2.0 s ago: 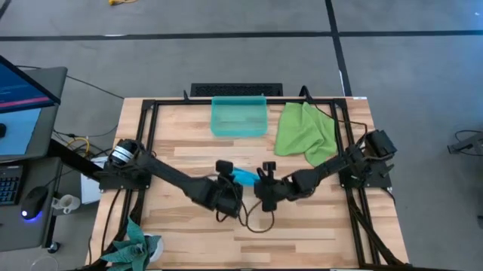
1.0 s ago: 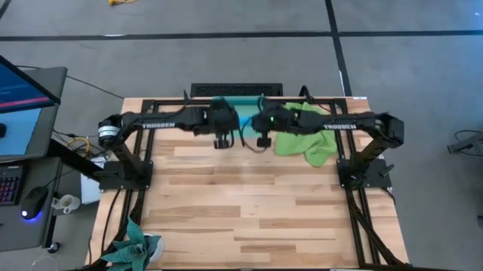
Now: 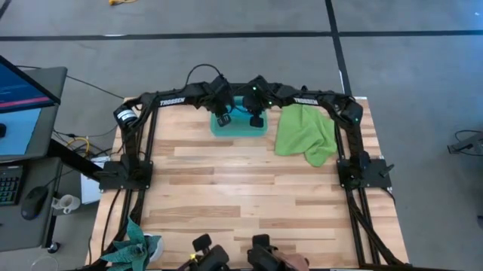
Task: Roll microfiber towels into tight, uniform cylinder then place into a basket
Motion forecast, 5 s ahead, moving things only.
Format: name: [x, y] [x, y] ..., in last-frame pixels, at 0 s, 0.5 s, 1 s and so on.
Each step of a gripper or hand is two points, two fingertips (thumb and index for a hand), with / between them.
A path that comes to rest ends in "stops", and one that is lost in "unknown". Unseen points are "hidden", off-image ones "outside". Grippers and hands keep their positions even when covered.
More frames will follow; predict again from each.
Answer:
hand on the right: [272, 258]/[274, 251] [275, 251]/[277, 243] [275, 248]/[277, 239] [276, 247]/[278, 239] [278, 248]/[280, 239] [278, 248]/[280, 236] [277, 247]/[282, 238] outside outside outside outside
robot's left gripper: [224, 110]/[224, 111] [225, 106]/[226, 107] [225, 104]/[226, 105] [226, 103]/[227, 105] [222, 102]/[225, 107] [225, 101]/[228, 107] [226, 95]/[229, 101] [228, 94]/[230, 100] [229, 98]/[231, 104] [237, 117]/[238, 124] [263, 157]/[263, 165]
robot's right gripper: [247, 111]/[247, 110] [251, 106]/[251, 104] [252, 104]/[252, 102] [253, 103]/[253, 102] [257, 105]/[257, 102] [256, 108]/[256, 102] [258, 111]/[258, 102] [260, 111]/[260, 102] [266, 113]/[267, 104] [288, 138]/[289, 129] [290, 157]/[292, 148]

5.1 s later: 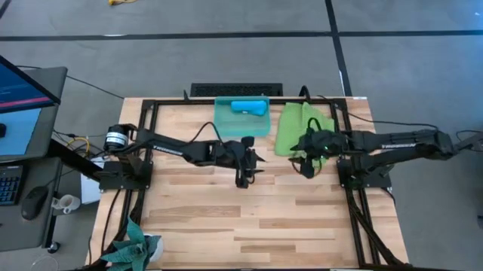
green microfiber towel: [306, 133] [306, 133] [306, 133] [306, 133] [306, 133] [305, 134] [300, 140] [292, 154] [275, 168] [258, 176] [247, 181]
robot's left gripper: [265, 160]/[264, 168] [280, 152]/[279, 160] [284, 146]/[283, 154] [280, 148]/[280, 155] [277, 148]/[277, 154] [275, 152]/[275, 152] [270, 166]/[270, 166] [257, 183]/[257, 183] [230, 190]/[230, 190] [208, 195]/[208, 195] [197, 197]/[197, 197]
robot's right gripper: [288, 160]/[290, 150] [287, 163]/[288, 152] [289, 164]/[290, 152] [289, 164]/[290, 152] [289, 164]/[290, 152] [288, 164]/[290, 152] [289, 164]/[291, 153] [289, 166]/[291, 155] [290, 174]/[290, 162] [283, 178]/[284, 166] [280, 194]/[278, 181]

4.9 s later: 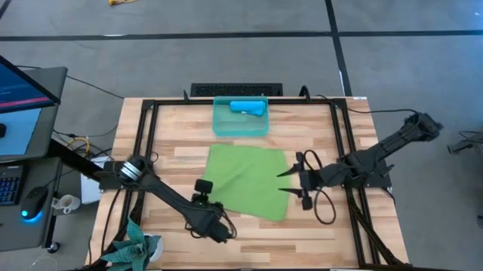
green microfiber towel: [248, 181] [247, 183] [247, 184] [248, 184] [248, 184] [248, 185] [251, 182] [255, 179] [257, 172] [256, 154] [252, 152]
robot's left gripper: [198, 198]/[198, 198] [209, 206]/[209, 206] [221, 211]/[221, 211] [223, 208]/[223, 208] [223, 208]/[223, 208] [219, 206]/[219, 206] [207, 199]/[207, 199] [204, 169]/[204, 169] [212, 155]/[212, 155] [207, 115]/[207, 115] [209, 136]/[209, 136]
robot's right gripper: [279, 190]/[277, 177] [288, 215]/[284, 201] [287, 227]/[284, 215] [281, 229]/[278, 217] [279, 226]/[278, 215] [280, 222]/[280, 222] [284, 208]/[284, 208] [294, 179]/[295, 178] [299, 170]/[299, 170] [299, 142]/[299, 141] [292, 168]/[292, 168]

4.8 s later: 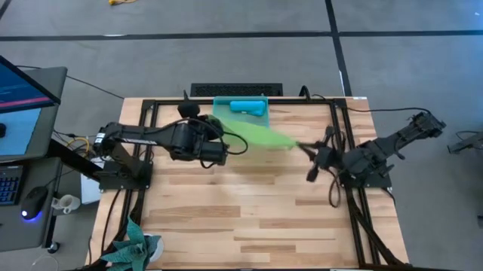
green microfiber towel: [253, 135] [250, 176] [249, 197] [248, 196] [248, 193] stops
robot's left gripper: [207, 116]/[207, 116] [211, 174]/[211, 174] [207, 206]/[207, 206] [207, 202]/[207, 202] [209, 187]/[209, 187] [204, 179]/[204, 179] [206, 177]/[206, 177] [205, 177]/[206, 177] [205, 176]/[208, 180] [214, 181]/[217, 186] [222, 182]/[225, 187]
robot's right gripper: [295, 145]/[295, 144] [293, 195]/[293, 195] [292, 220]/[292, 220] [288, 207]/[288, 207] [286, 186]/[286, 186] [291, 181]/[291, 180] [289, 175]/[289, 175] [289, 175]/[289, 175] [289, 176]/[290, 175] [288, 175]/[292, 169] [296, 168]/[300, 160]

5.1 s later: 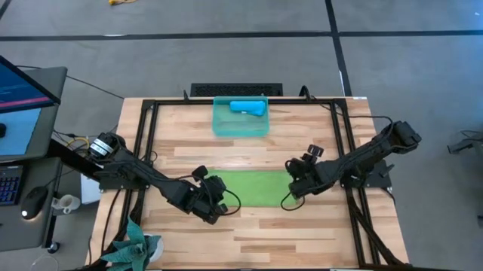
green microfiber towel: [248, 189] [248, 189] [248, 189] [248, 189] [248, 189] [248, 189] [248, 189] [243, 184] [241, 182] [241, 182] [238, 184]
robot's left gripper: [223, 182]/[226, 187] [223, 182]/[226, 187] [226, 184]/[229, 188] [225, 167]/[227, 171] [233, 178]/[235, 183] [237, 185]/[239, 190] [219, 178]/[222, 183] [210, 167]/[213, 171] [243, 175]/[246, 179] [254, 184]/[256, 189] [247, 195]/[247, 200]
robot's right gripper: [298, 165]/[301, 158] [309, 169]/[313, 162] [295, 182]/[297, 174] [294, 178]/[296, 170] stops

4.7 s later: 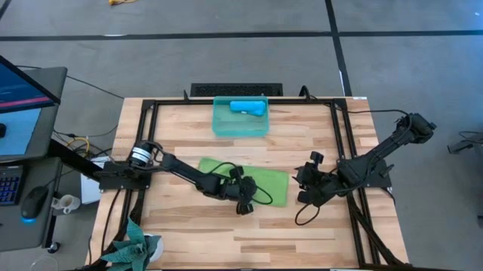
green microfiber towel: [241, 182] [236, 186] [232, 189] [234, 189] [242, 190] [246, 193] [247, 193] [246, 195] [241, 196] [235, 196] [235, 196]
robot's left gripper: [254, 187]/[255, 192] [242, 200]/[242, 205] [222, 176]/[223, 181] [208, 168]/[211, 172] [231, 167]/[232, 172] [247, 172]/[248, 177] [258, 195]/[258, 200] [255, 204]/[254, 209] [243, 208]/[242, 212] [232, 211]/[230, 216] [206, 183]/[205, 188]

